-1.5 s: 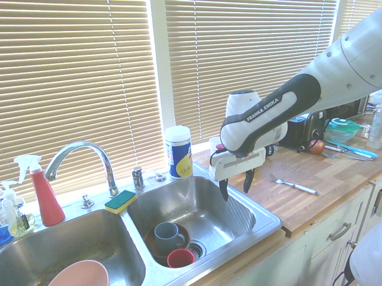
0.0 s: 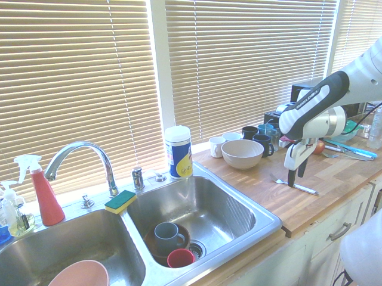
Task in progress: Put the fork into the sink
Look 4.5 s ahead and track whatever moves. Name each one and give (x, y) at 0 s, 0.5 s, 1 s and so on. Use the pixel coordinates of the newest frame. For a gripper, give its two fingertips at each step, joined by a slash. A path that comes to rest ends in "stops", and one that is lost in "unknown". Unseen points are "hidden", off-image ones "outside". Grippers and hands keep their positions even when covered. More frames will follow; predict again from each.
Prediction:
silver fork: (294, 185) (294, 185) (294, 185) (294, 185) (294, 184) (254, 172) (205, 194) (198, 222) (194, 237) (194, 242)
robot gripper: (291, 187)/(300, 177) (295, 190)/(303, 181) (298, 193)/(306, 186) (301, 193)/(306, 189) (301, 191)/(305, 187) (263, 181)/(266, 178) (212, 204)/(216, 201) (202, 231)/(206, 229) (199, 248)/(203, 245) (199, 252)/(205, 248)

